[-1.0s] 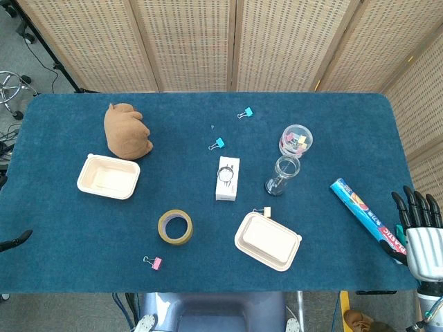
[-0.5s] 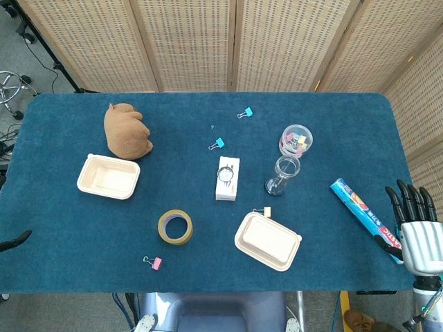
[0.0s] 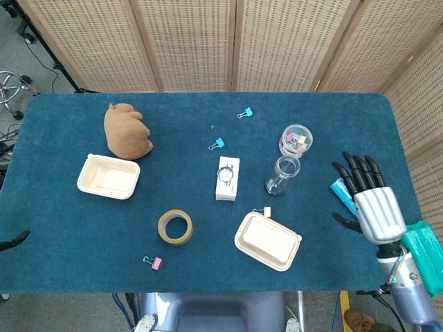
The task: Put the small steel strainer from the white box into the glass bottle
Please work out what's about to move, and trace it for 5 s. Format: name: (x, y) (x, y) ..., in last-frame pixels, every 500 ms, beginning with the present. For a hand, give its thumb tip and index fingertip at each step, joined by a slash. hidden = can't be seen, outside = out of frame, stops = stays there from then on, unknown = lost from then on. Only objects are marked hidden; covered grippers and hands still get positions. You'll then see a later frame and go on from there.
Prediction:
small steel strainer: (226, 174) (226, 174) (226, 174) (226, 174) (226, 174) (226, 174) (226, 174) (226, 172) (226, 166) (257, 152) (288, 153)
right robot hand: (333, 214)/(333, 163) (279, 195)/(270, 151) (251, 183)/(240, 152) (232, 177)/(227, 158) (226, 178)/(222, 165) (226, 177)/(223, 167) (225, 175)/(224, 169) (226, 173)/(225, 167) (227, 167)/(226, 160) (259, 154)/(258, 147) (289, 154)/(288, 147)

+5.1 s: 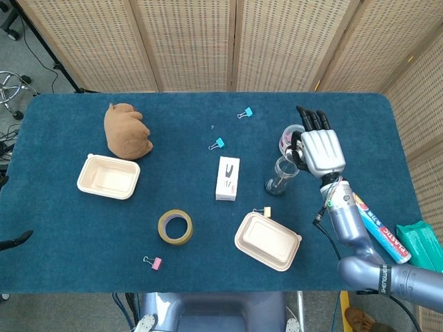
small steel strainer: (293, 154) (296, 159) (292, 163) (289, 164) (288, 164) stops
right robot hand: (295, 154)/(293, 147) (298, 159)/(297, 153) (295, 163)/(294, 156) (293, 163)/(293, 157) (291, 163)/(290, 157) (291, 162)/(289, 157) (293, 161)/(287, 155) (294, 163)/(287, 156) (298, 176)/(290, 166) (301, 177)/(291, 166) (303, 179)/(293, 165)

